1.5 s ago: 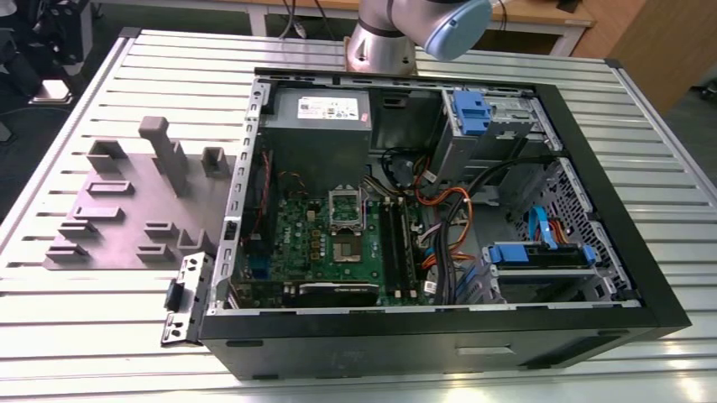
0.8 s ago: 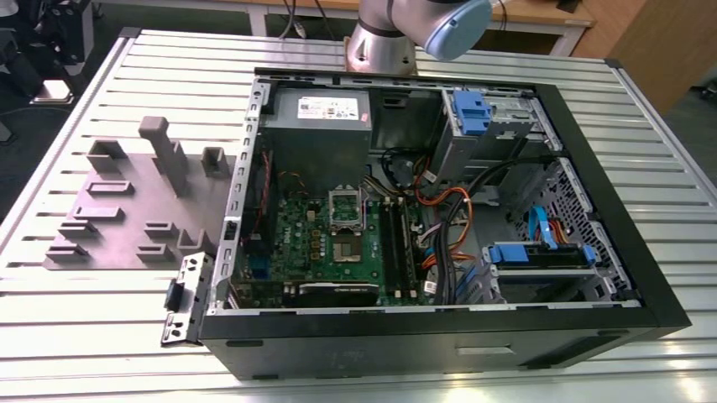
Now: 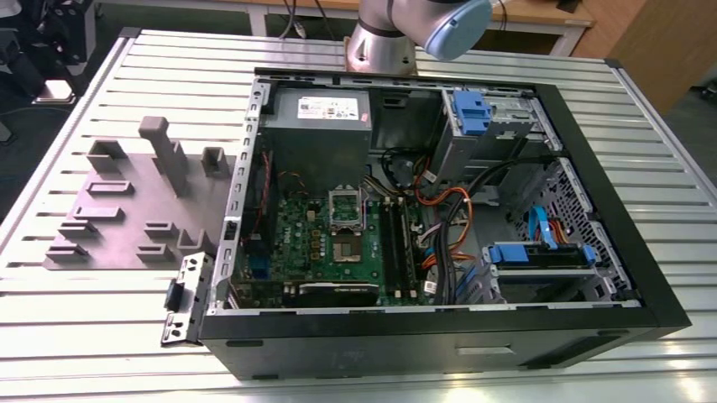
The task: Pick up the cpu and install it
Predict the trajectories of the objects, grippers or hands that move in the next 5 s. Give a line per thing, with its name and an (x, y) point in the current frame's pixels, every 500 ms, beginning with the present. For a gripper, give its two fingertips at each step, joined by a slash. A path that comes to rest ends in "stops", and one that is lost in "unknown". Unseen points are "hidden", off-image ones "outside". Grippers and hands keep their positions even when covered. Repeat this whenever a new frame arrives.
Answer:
square silver CPU chip: (54, 91) (56, 91) (59, 91) (62, 91) (64, 91) (66, 91) stops
gripper: (84, 100)/(47, 100) (86, 100)/(49, 100) (88, 100)/(51, 100) (91, 100)/(54, 100) (93, 100)/(56, 100) (96, 100)/(59, 100) stops

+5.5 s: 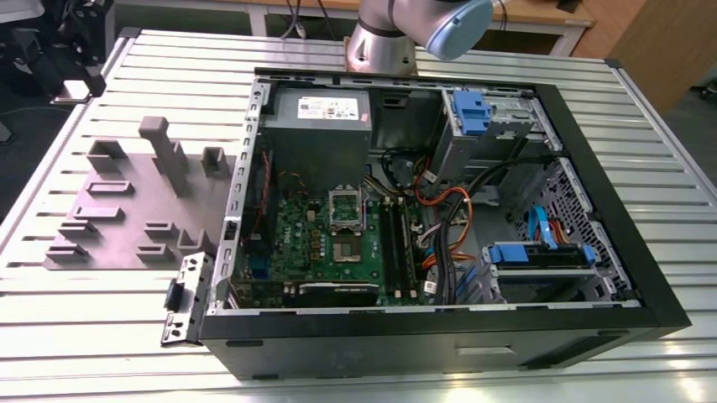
square silver CPU chip: (73, 91) (75, 91) (77, 91) (80, 91) (83, 91) (86, 91) (87, 91) (89, 91) stops
gripper: (101, 100)/(65, 99) (103, 100)/(67, 99) (105, 100)/(68, 99) (107, 100)/(71, 99) (109, 100)/(72, 99) (115, 100)/(78, 99) (116, 100)/(79, 99) stops

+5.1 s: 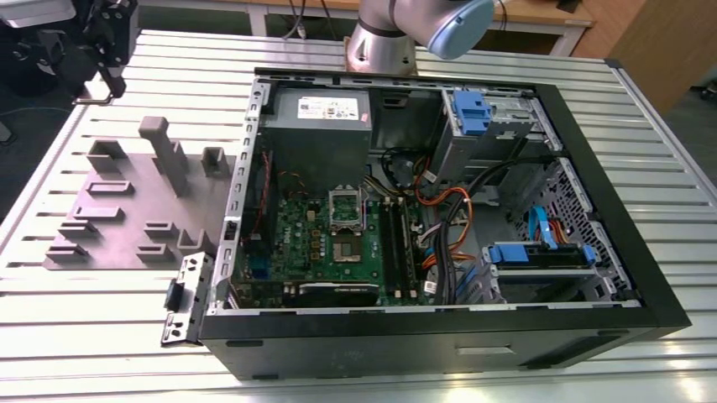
square silver CPU chip: (94, 92) (96, 92) (97, 92) (99, 92) (101, 92) (102, 92) (104, 92) (106, 92) (108, 92) (110, 92) (116, 92)
gripper: (122, 100)/(85, 100) (123, 100)/(87, 100) (125, 100)/(89, 100) (126, 100)/(90, 100) (128, 100)/(92, 100) (129, 101)/(93, 100) (130, 101)/(94, 100) (135, 101)/(99, 100) (135, 101)/(99, 100) (137, 101)/(101, 100) (142, 101)/(106, 100)

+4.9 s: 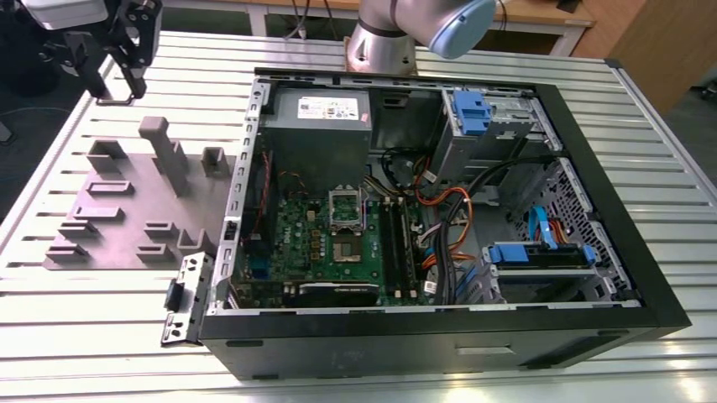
square silver CPU chip: (115, 92) (116, 93) (117, 93) (119, 93) (122, 93) (125, 93) (126, 93) (128, 93) (130, 93) stops
gripper: (142, 101)/(106, 100) (142, 102)/(106, 101) (143, 102)/(107, 101) (145, 102)/(109, 102) (148, 102)/(112, 102) (151, 102)/(115, 102) (153, 102)/(117, 102) (154, 103)/(119, 102) (156, 103)/(120, 102) stops

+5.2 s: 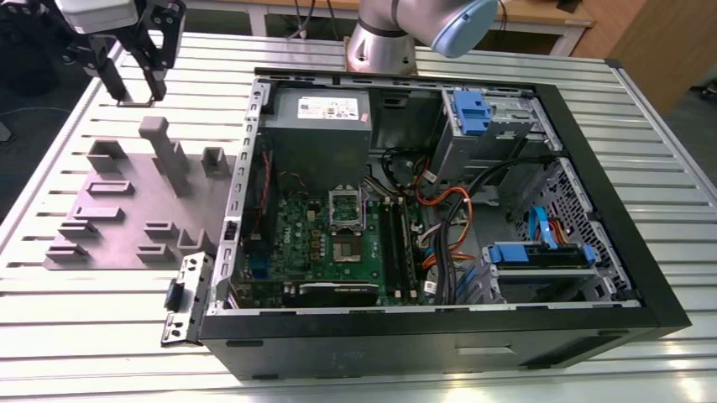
square silver CPU chip: (136, 93) (138, 93) (140, 93) (141, 93) (143, 93) (145, 93) (147, 93) (148, 93) stops
gripper: (162, 103)/(126, 102) (164, 103)/(128, 102) (165, 103)/(130, 102) (167, 103)/(131, 102) (168, 103)/(133, 102) (170, 103)/(135, 102) (172, 103)/(137, 102) (174, 103)/(139, 102) stops

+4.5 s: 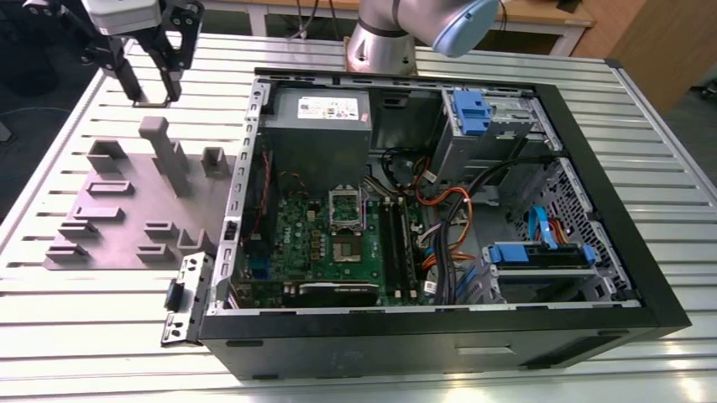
square silver CPU chip: (151, 94) (153, 94) (154, 94) (156, 95) (158, 96) (161, 96) (165, 96) (169, 96) stops
gripper: (177, 103)/(142, 102) (179, 103)/(143, 102) (179, 104)/(143, 103) (180, 105)/(144, 104) (183, 105)/(148, 104) (187, 105)/(151, 104) (190, 105)/(155, 104) (194, 105)/(159, 104) stops

